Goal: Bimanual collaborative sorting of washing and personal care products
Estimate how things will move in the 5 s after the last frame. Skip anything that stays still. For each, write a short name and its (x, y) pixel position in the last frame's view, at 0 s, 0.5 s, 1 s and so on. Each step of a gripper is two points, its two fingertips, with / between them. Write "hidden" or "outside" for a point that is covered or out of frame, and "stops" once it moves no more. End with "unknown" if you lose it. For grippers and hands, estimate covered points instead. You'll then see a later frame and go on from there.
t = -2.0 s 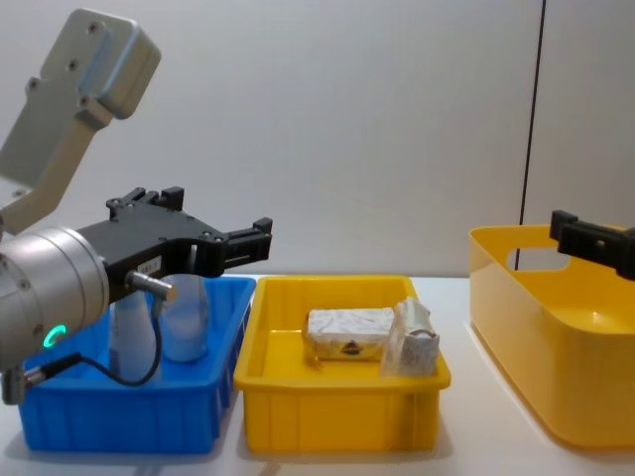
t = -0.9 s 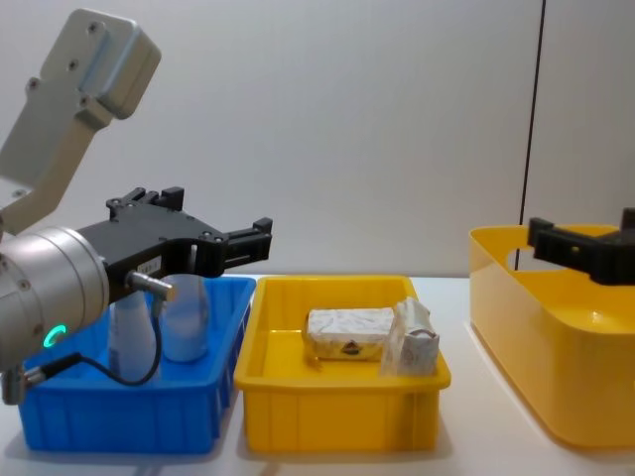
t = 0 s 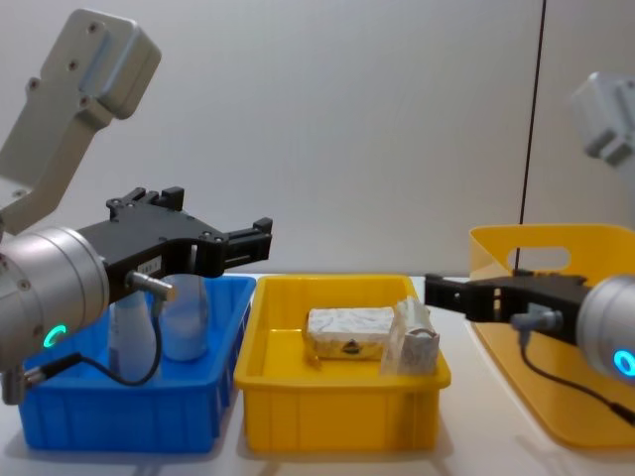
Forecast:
white wrapped tissue pack: (409, 355) (409, 355) (409, 355) (409, 355) (405, 355) (396, 355) (393, 332) (395, 276) (455, 203) (539, 191) (581, 231)
right gripper: (431, 291)/(520, 281) (393, 311)/(476, 304) (375, 323)/(453, 317) (358, 326)/(437, 318) (360, 334)/(425, 324) (372, 337)/(407, 331) (368, 311)/(403, 306) (373, 255)/(407, 252) (435, 187)/(468, 185) (517, 172)/(550, 169) (557, 211)/(589, 208)

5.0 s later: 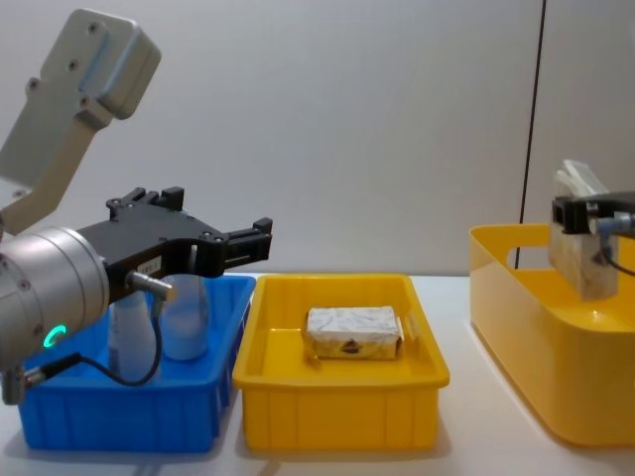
white wrapped tissue pack: (581, 231) (584, 322) (565, 332) stops
blue and white cleanser tube: (132, 316) (132, 316) (132, 316) (132, 316) (132, 316) (132, 316) (132, 316) (133, 316) (145, 313) (155, 304) (164, 272)
left gripper: (175, 199)/(264, 238) (175, 199)/(264, 238) (173, 199)/(262, 238) (164, 198)/(254, 236) (126, 197)/(219, 234) (98, 216)/(190, 250) (90, 244)/(180, 274) (99, 269)/(181, 295) (130, 280)/(183, 297) (150, 280)/(179, 290) (157, 247)/(187, 256)
right gripper: (557, 211)/(589, 208) (555, 230)/(624, 221) (534, 219)/(625, 207) (510, 190)/(602, 173) (499, 178)/(592, 160) (497, 175)/(589, 157) stops

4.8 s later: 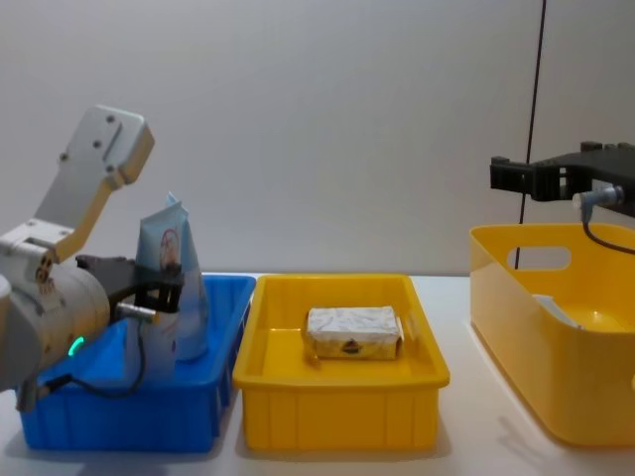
blue and white cleanser tube: (156, 297) (177, 236) (197, 175) (241, 146) (292, 140) (317, 140) (331, 140) stops
left gripper: (150, 271)/(179, 281) (168, 210)/(198, 219) (187, 150)/(218, 157) (230, 121)/(260, 127) (281, 114)/(310, 118) (306, 113)/(334, 117) (320, 112)/(348, 116) stops
right gripper: (496, 173)/(588, 155) (496, 173)/(588, 155) (496, 173)/(588, 155) (496, 173)/(588, 155) (496, 173)/(588, 155) (484, 178)/(574, 159) (463, 187)/(548, 166) (418, 202)/(494, 178) (377, 218)/(445, 190) (350, 230)/(416, 200) (324, 242)/(387, 209)

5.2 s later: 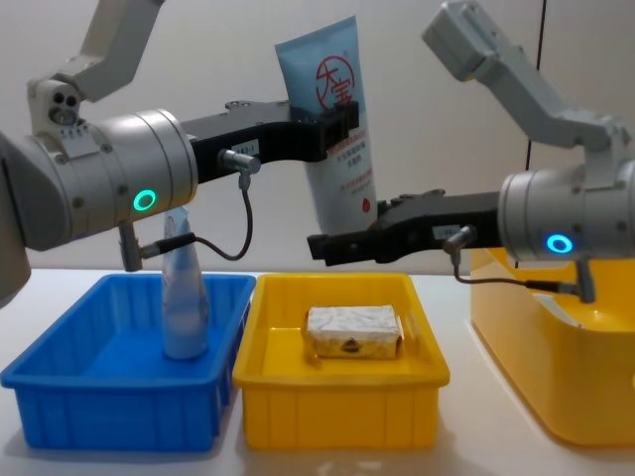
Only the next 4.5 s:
blue and white cleanser tube: (334, 140) (337, 135) (340, 131) (350, 124) (413, 119) (482, 120) (551, 140) (612, 171) (615, 246) (602, 330)
left gripper: (323, 112)/(351, 116) (317, 110)/(360, 117) (310, 108)/(368, 118) (303, 105)/(378, 120) stops
right gripper: (314, 247)/(375, 213) (310, 240)/(363, 212) (306, 233)/(352, 212) (311, 224)/(350, 208) (366, 211)/(409, 202) (433, 206)/(474, 202) (503, 219)/(546, 216) (569, 241)/(612, 237) (578, 258)/(630, 254) (570, 259)/(633, 255)

